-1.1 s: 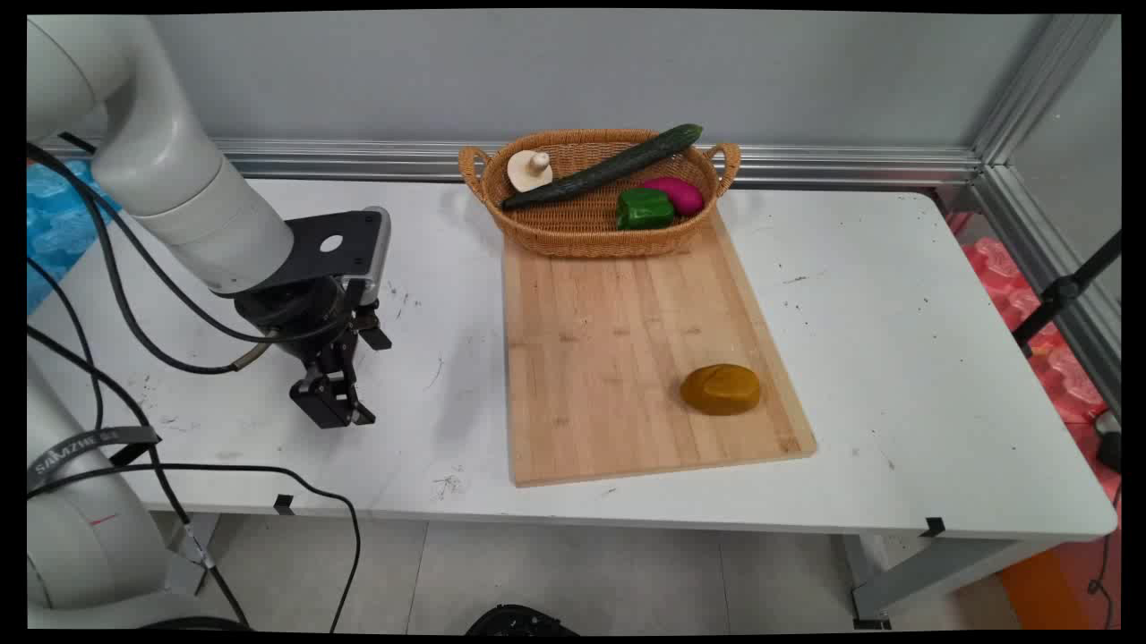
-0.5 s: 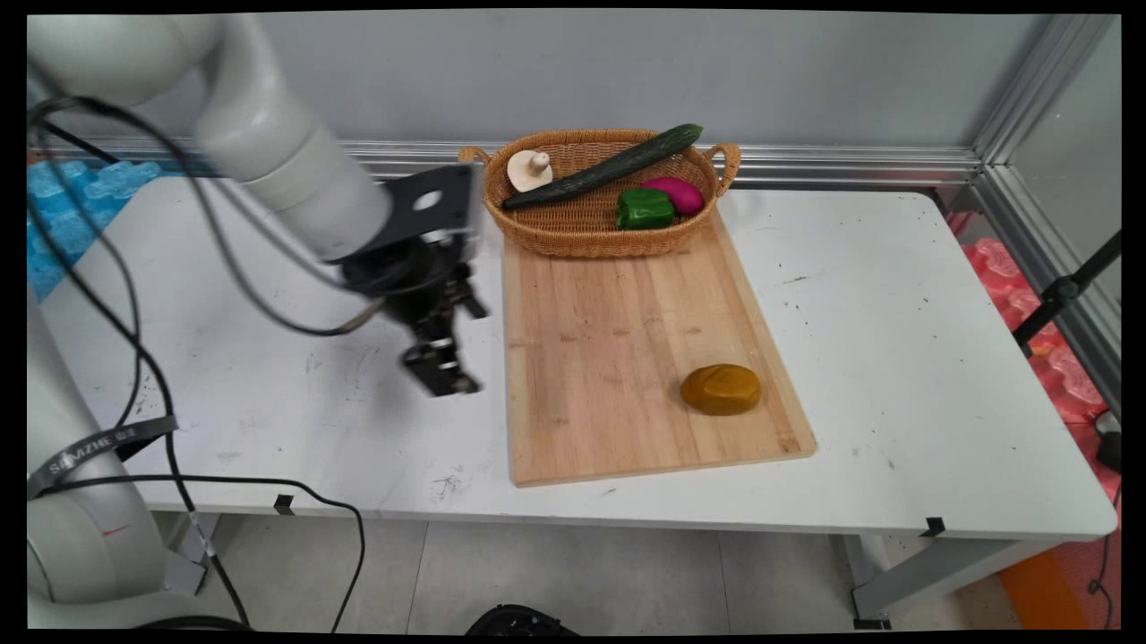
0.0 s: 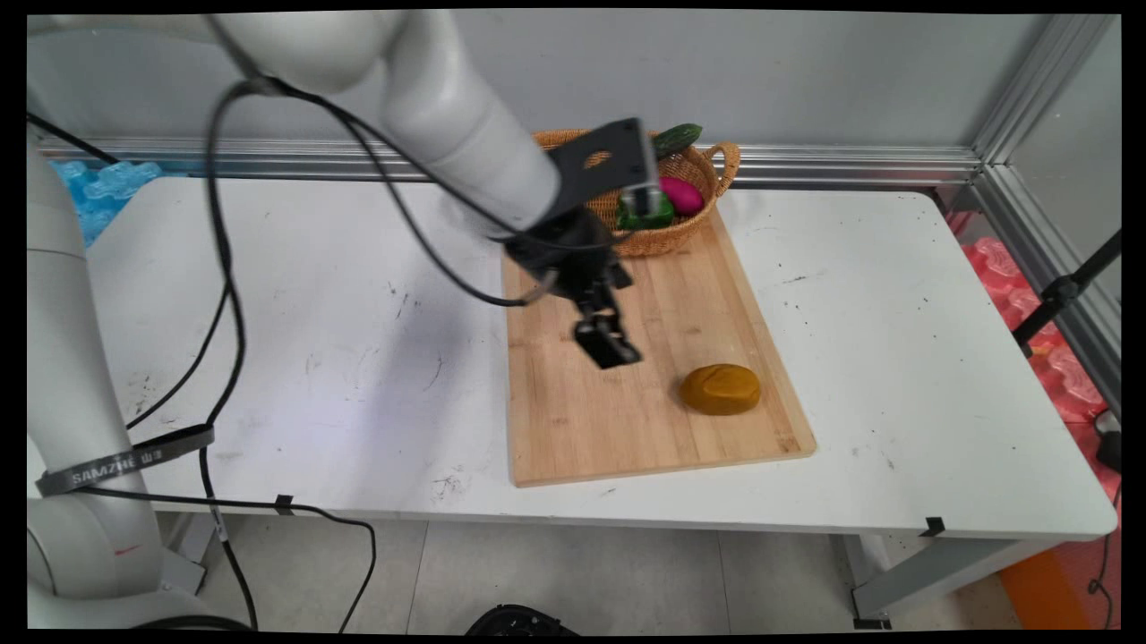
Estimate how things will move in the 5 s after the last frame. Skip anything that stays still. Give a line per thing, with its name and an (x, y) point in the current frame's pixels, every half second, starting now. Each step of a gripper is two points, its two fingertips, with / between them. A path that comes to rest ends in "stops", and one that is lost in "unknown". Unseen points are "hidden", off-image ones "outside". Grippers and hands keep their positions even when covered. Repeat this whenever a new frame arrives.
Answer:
yellow-brown potato: (720, 388) (720, 388) (720, 388) (720, 388) (725, 386) (733, 367) (725, 301) (691, 237) (633, 189) (591, 180) (571, 191)
black robot gripper: (632, 360)/(625, 284) (674, 380)/(663, 309) (716, 400)/(700, 333) (725, 416)/(711, 355) (729, 411)/(716, 367) (736, 391)/(724, 346) (727, 322)/(716, 281) (692, 256)/(684, 218) (633, 205)/(629, 172) (591, 196)/(589, 163) (571, 207)/(569, 175)

